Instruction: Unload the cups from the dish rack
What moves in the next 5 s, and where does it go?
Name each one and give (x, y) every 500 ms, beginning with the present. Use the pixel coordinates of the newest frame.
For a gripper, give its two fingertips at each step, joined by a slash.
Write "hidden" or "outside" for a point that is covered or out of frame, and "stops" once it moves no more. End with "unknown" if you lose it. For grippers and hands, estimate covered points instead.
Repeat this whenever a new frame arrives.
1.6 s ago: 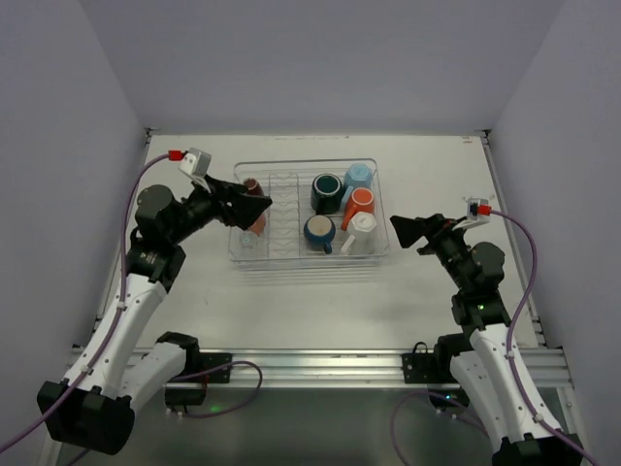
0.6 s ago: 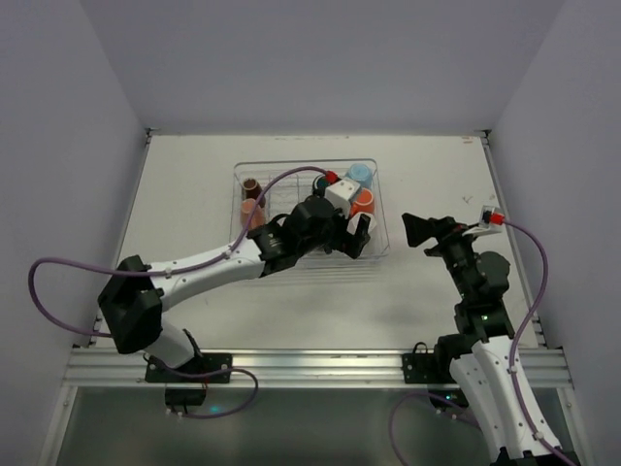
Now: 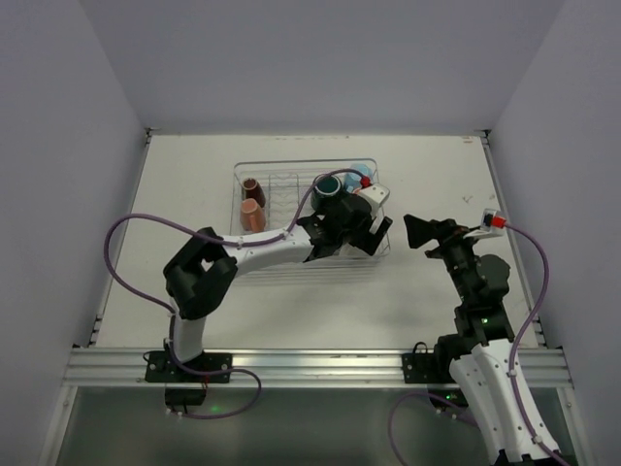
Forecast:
white mug: (361, 231) (353, 214) (345, 196) (354, 200) (360, 200) (367, 200) (404, 184) (432, 178) (423, 186) (417, 183) (415, 182)
robot's left gripper: (352, 220)/(379, 238) (350, 223)/(373, 239) (328, 180)/(355, 189) (338, 192)/(354, 194) (347, 200)/(358, 200) (345, 199)/(356, 200) (294, 199)/(317, 211) (256, 230)/(288, 245) (256, 235)/(287, 252) (265, 237)/(295, 253) (336, 208)/(365, 225)
robot's right gripper: (407, 215)/(429, 220) (403, 217)/(425, 221) (391, 221)/(405, 221) (371, 224)/(378, 217) (366, 218)/(368, 211) (365, 214)/(365, 213) (381, 196)/(382, 195) (422, 171)/(424, 171) (408, 182)/(410, 182) (398, 174)/(419, 175) (410, 174)/(435, 180)

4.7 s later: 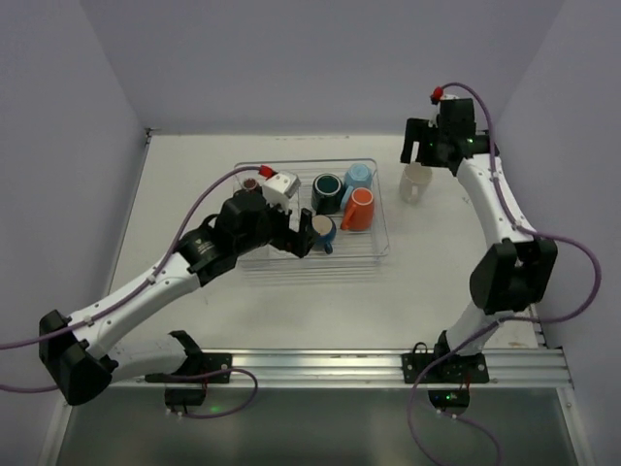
orange mug: (359, 209) (359, 209) (359, 209) (359, 209) (356, 205) (354, 196) (359, 193) (365, 199) (371, 205) (383, 209) (421, 214)
robot's left gripper: (290, 221)/(320, 236) (349, 201)/(377, 215) (348, 190)/(377, 202) (353, 192)/(377, 203) (347, 194)/(370, 204) (344, 171)/(369, 180) (344, 174)/(364, 177) (352, 189)/(368, 191) (352, 191)/(366, 192) (320, 196)/(341, 201) (257, 217)/(289, 229)
robot's right gripper: (404, 157)/(433, 160) (405, 208)/(425, 213) (406, 214)/(425, 216) (403, 214)/(421, 216) (399, 215)/(417, 217) (386, 215)/(399, 218) (372, 218)/(379, 217) (368, 217)/(371, 213) (368, 212)/(368, 211) (373, 216)/(373, 216) (417, 193)/(419, 193)

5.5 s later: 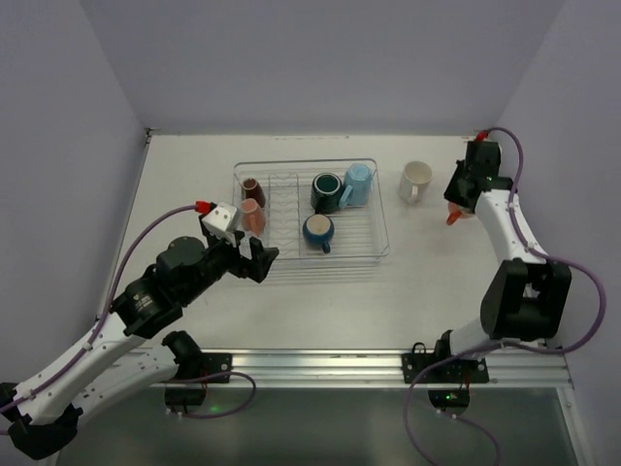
orange mug: (461, 204) (455, 192) (453, 191) stops
dark green mug: (327, 193) (327, 193) (327, 193) (327, 193) (327, 193) (327, 193) (327, 193) (323, 188) (333, 193) (340, 198) (345, 201)
robot's left gripper: (245, 233)/(277, 250) (248, 234)/(280, 252) (251, 236)/(282, 252) (272, 223)/(304, 236) (311, 182)/(342, 191) (316, 180)/(345, 190) (317, 182)/(343, 191) (308, 171)/(337, 180) (313, 174)/(337, 178) (326, 191)/(341, 191) (326, 194)/(335, 193)
robot's right gripper: (451, 196)/(453, 197) (444, 183)/(446, 184) (437, 185)/(446, 188) (440, 164)/(461, 175) (398, 218)/(414, 223) (393, 216)/(411, 220) (388, 218)/(407, 222) (376, 221)/(392, 223) (354, 214)/(364, 213) (341, 209)/(345, 204) (334, 207)/(334, 206)

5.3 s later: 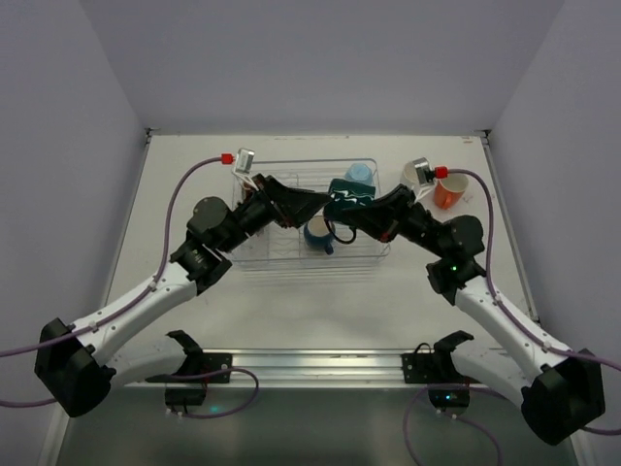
dark green mug: (350, 203) (398, 210) (419, 225) stops
robot's left gripper: (315, 192)/(330, 196) (279, 219)/(306, 231) (253, 223)/(285, 238) (257, 225)/(288, 241) (294, 223)/(323, 240) (340, 189)/(370, 202) (346, 169)/(374, 181) (350, 167)/(376, 179) (346, 171)/(369, 182) (342, 149)/(368, 158) (342, 167)/(365, 172)
robot's right gripper: (342, 212)/(342, 211) (399, 204)/(401, 204) (405, 224)/(407, 224) (399, 226)/(408, 228) (395, 208)/(423, 214) (397, 219)/(423, 222) (393, 219)/(417, 220) (391, 219)/(415, 220) (389, 220)/(412, 221) (382, 218)/(401, 219) (374, 209)/(389, 213)

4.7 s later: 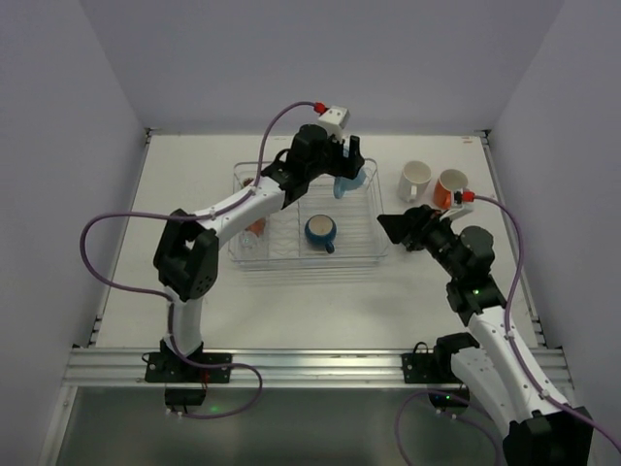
light blue mug: (349, 172) (358, 184) (364, 192) (369, 201) (383, 208) (436, 218) (464, 232) (458, 231) (456, 228) stops
robot's left gripper: (339, 152)/(364, 160) (343, 163)/(364, 168) (347, 173)/(361, 177) (353, 182)/(363, 185) (321, 187)/(340, 196) (260, 216)/(289, 232) (252, 236)/(281, 254) (250, 235)/(279, 254) (256, 237)/(285, 255) (288, 224)/(318, 236) (309, 214)/(339, 223)
robot's right gripper: (380, 216)/(398, 219) (373, 206)/(385, 209) (364, 206)/(372, 204) (360, 203)/(360, 202) (369, 212)/(370, 211) (430, 206)/(433, 207) (460, 224)/(463, 226) (446, 225)/(449, 227) (441, 198)/(465, 214) (424, 208)/(448, 221) (409, 221)/(431, 227)

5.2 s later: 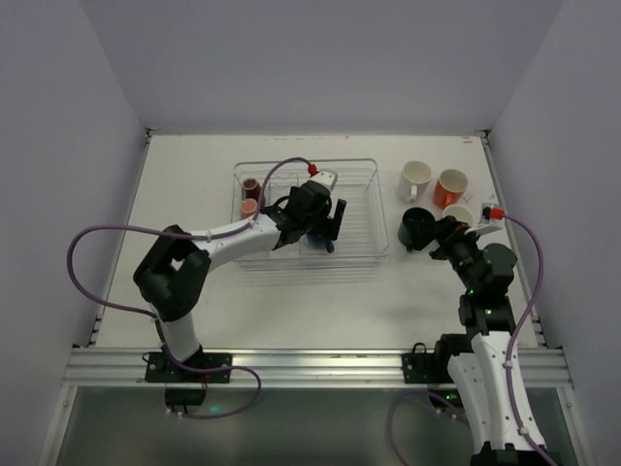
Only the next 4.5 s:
round dark blue mug: (320, 232) (326, 225) (332, 218) (347, 215) (352, 215) (352, 216) (356, 220) (366, 234) (388, 256) (409, 280)
robot's left gripper: (307, 217)/(337, 227) (310, 219)/(337, 228) (319, 209)/(346, 218) (336, 200)/(355, 207) (345, 207)/(357, 212) (347, 206)/(356, 211) (346, 207)/(356, 213) (325, 204)/(345, 212) (266, 202)/(299, 215) (235, 225)/(271, 236)
robot's right gripper: (407, 220)/(429, 226) (403, 222)/(424, 227) (392, 226)/(409, 229) (375, 225)/(383, 225) (357, 227)/(360, 223) (348, 223)/(348, 220) (349, 224)/(349, 223) (357, 231)/(357, 231) (388, 259)/(388, 259) (398, 274)/(398, 274)

